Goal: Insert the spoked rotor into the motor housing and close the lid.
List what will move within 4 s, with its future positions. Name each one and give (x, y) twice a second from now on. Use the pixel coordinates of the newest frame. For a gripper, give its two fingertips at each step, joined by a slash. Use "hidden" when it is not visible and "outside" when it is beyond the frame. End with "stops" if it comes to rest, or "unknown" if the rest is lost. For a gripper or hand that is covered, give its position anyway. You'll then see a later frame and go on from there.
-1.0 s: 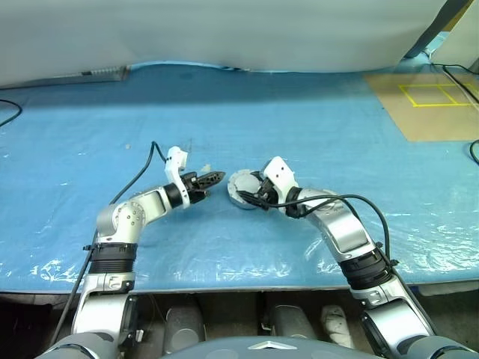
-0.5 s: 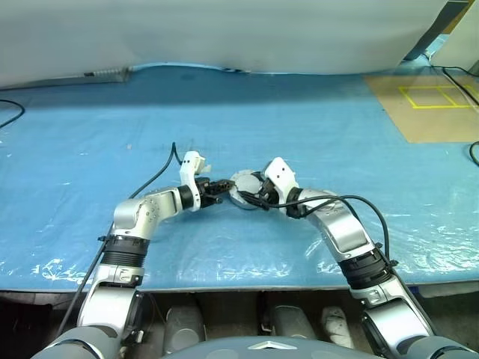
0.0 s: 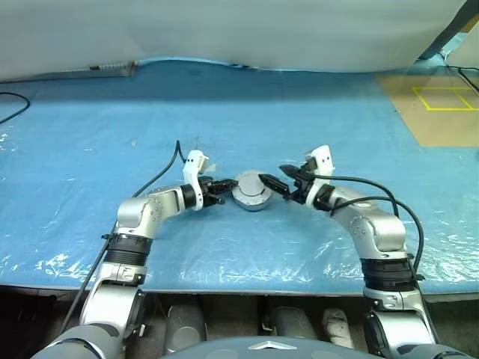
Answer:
round gray motor housing: (252, 190) (251, 192) (250, 193) (247, 187) (245, 167) (238, 157) (227, 162) (209, 150) (216, 144)
left gripper: (238, 182)/(232, 188) (238, 181)/(232, 187) (239, 180)/(232, 186) (237, 172)/(231, 182) (230, 158)/(227, 173) (228, 150)/(225, 168) (228, 149)/(225, 165) (213, 138)/(212, 152) (222, 132)/(218, 147)
right gripper: (258, 175)/(279, 167) (260, 180)/(273, 178) (262, 185)/(267, 189) (260, 180)/(262, 188) (259, 161)/(260, 170) (252, 151)/(253, 162) (242, 156)/(244, 168) (254, 165)/(257, 172) (246, 181)/(267, 183)

